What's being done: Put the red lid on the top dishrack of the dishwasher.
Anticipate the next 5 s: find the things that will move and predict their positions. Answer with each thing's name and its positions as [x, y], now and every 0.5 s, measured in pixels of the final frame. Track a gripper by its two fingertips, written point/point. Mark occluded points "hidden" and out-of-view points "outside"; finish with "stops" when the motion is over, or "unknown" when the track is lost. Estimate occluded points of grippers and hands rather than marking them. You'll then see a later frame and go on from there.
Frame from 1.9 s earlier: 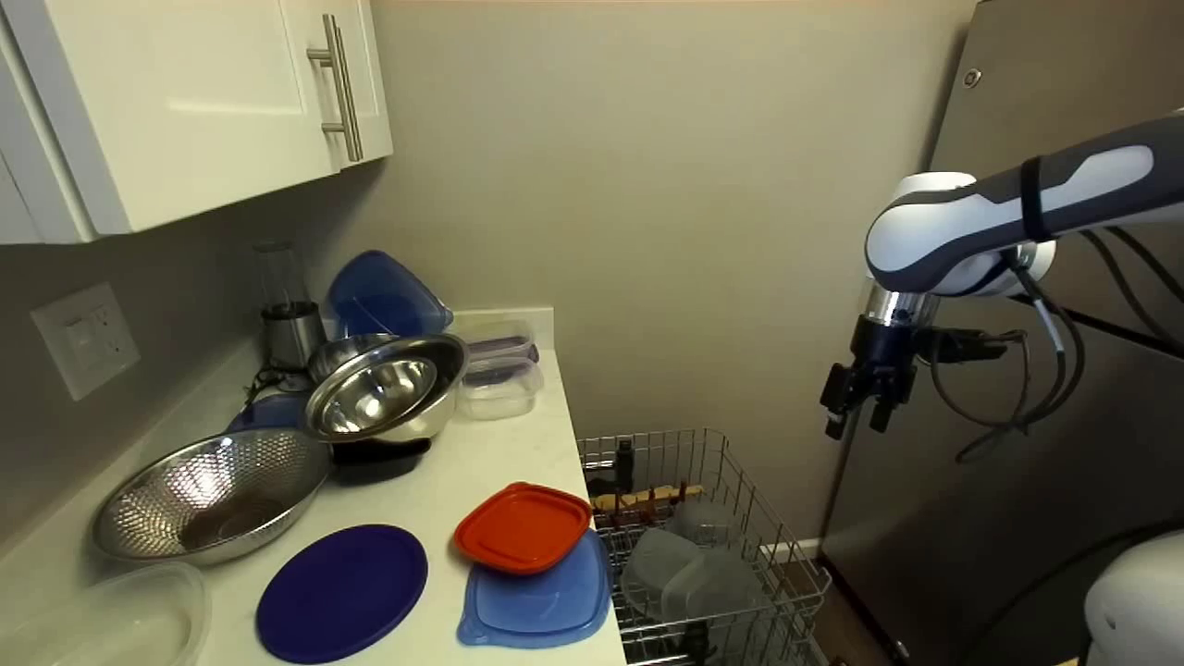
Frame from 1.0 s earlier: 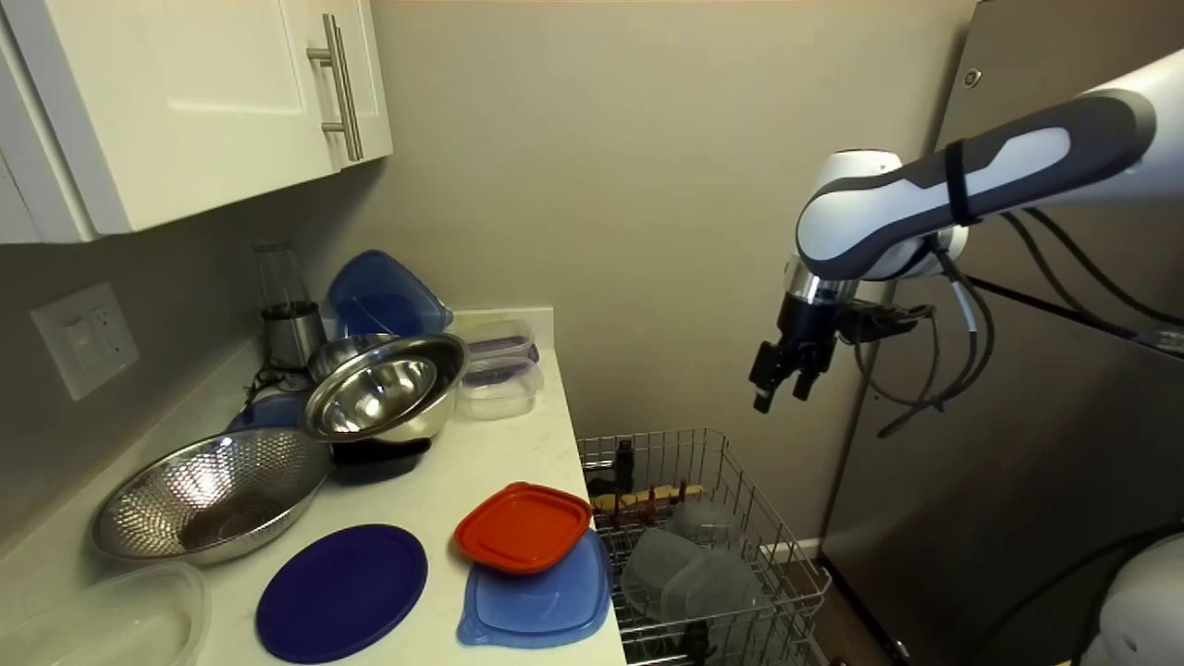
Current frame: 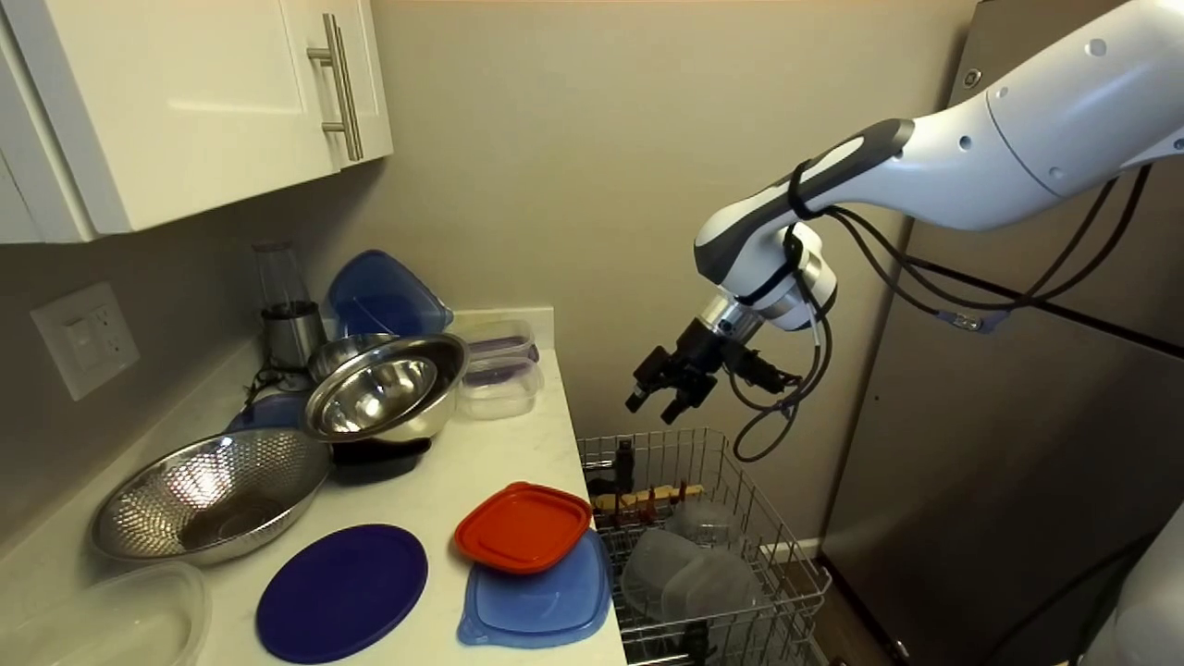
gripper: [665, 422]/[632, 411] [655, 424]/[624, 411] [647, 436]/[616, 422] [603, 475]/[578, 455] [590, 481]/[569, 452] [576, 482]/[561, 449] [564, 490]/[551, 456] [572, 500]/[559, 468] [577, 506]/[565, 476] [571, 513]/[557, 484] [562, 504]/[542, 479]

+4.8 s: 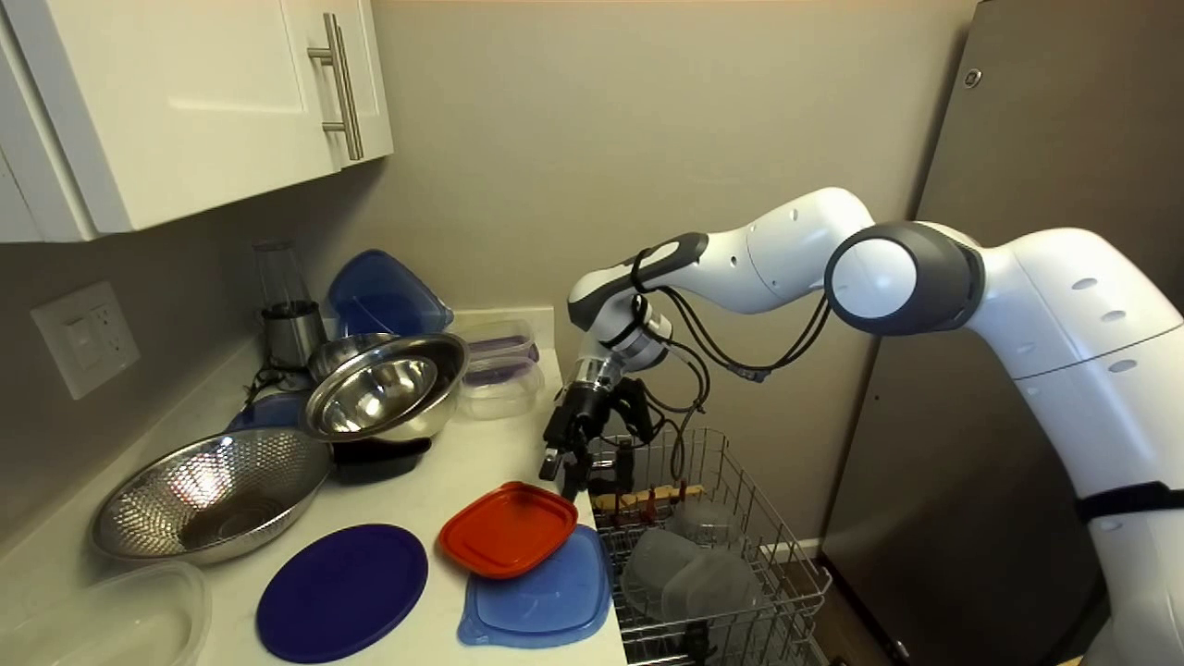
red square lid: [507, 529] [507, 529] [507, 529] [501, 532] [490, 531] [489, 526] [516, 495] [554, 452] [592, 409] [617, 418] [640, 429]
gripper: [567, 509]/[549, 482] [561, 501]/[540, 477] [560, 503]/[538, 478] [555, 513]/[539, 497] [549, 512]/[544, 507] [548, 510]/[546, 508] [564, 466]/[562, 464] [605, 415]/[603, 412] [644, 409]/[642, 407] [679, 421]/[676, 419] [690, 427]/[686, 426]

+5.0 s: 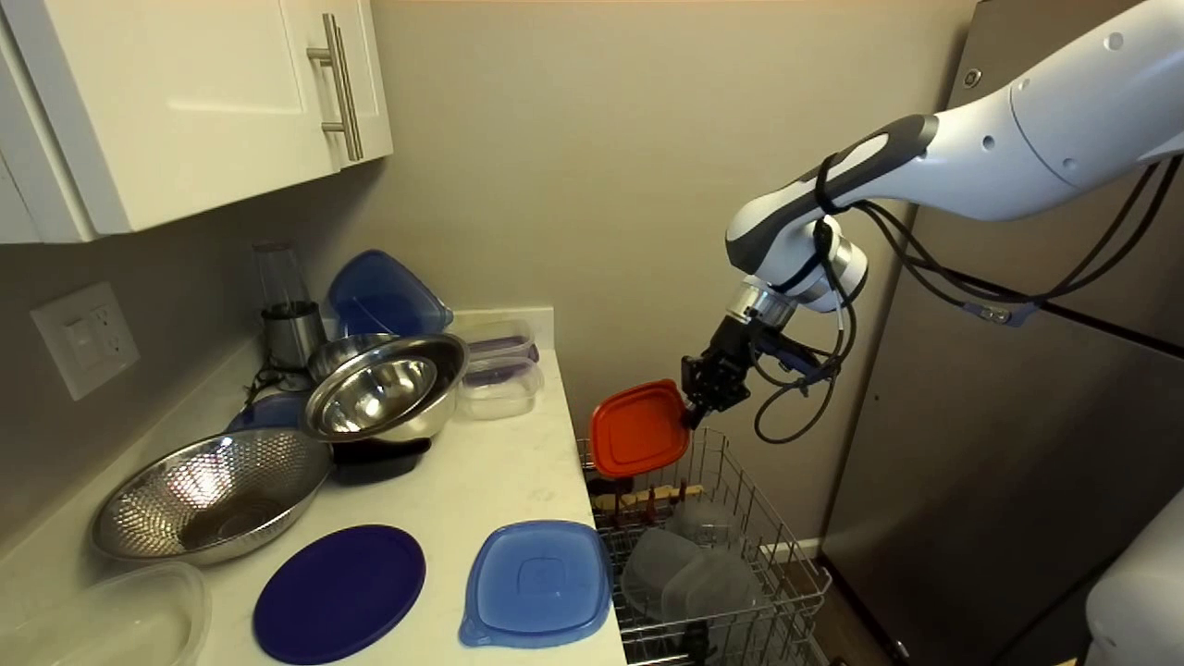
red square lid: [640, 429] [659, 463] [668, 496] [698, 488] [728, 481] [746, 475] [750, 472] [758, 473] [769, 480] [772, 494] [766, 514]
gripper: [690, 427]/[686, 426] [702, 449]/[697, 449] [702, 474]/[697, 475] [717, 461]/[713, 462] [750, 450]/[746, 452] [767, 441]/[764, 443] [767, 440]/[763, 443] [774, 437]/[770, 439] [783, 451]/[779, 453] [785, 454]/[781, 457] [771, 476]/[768, 479]

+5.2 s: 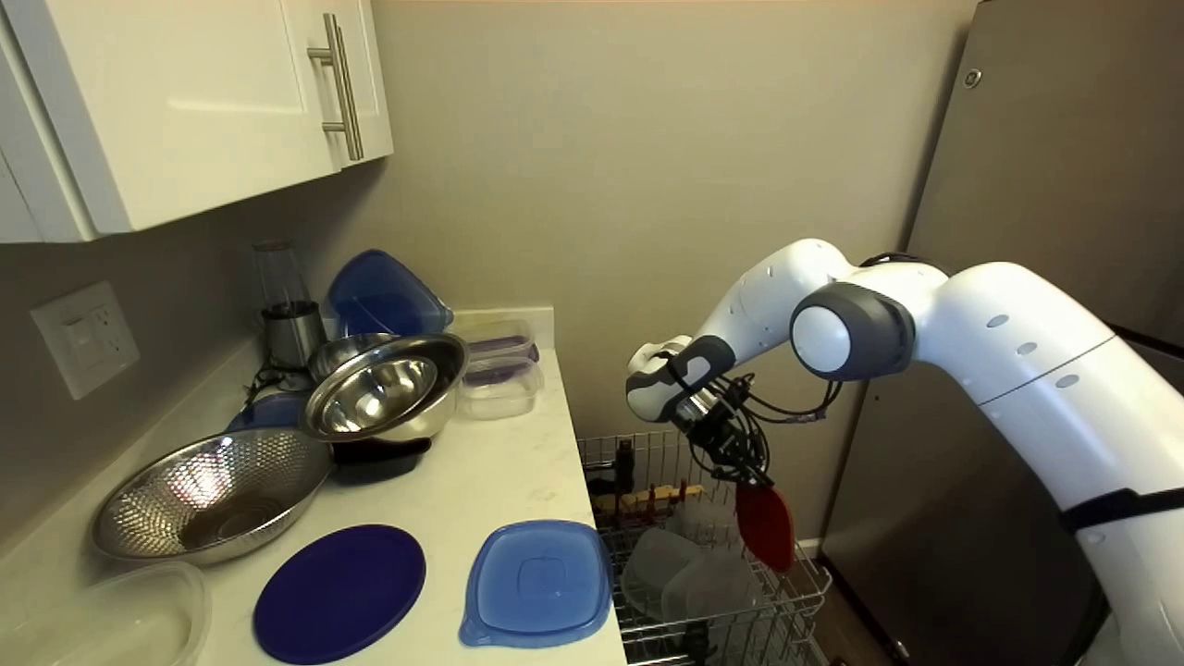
red square lid: [764, 525] [780, 524] [783, 530] [780, 545] [772, 553] [773, 563] [775, 573] stops
gripper: [772, 484]/[770, 487] [787, 481]/[785, 484] [789, 487]/[786, 490] [785, 502]/[783, 505] [776, 508]/[774, 511] [786, 510]/[784, 513] [793, 515]/[791, 518] [802, 513]/[800, 517] [798, 512]/[797, 513] [783, 504]/[782, 505] [768, 487]/[767, 488]

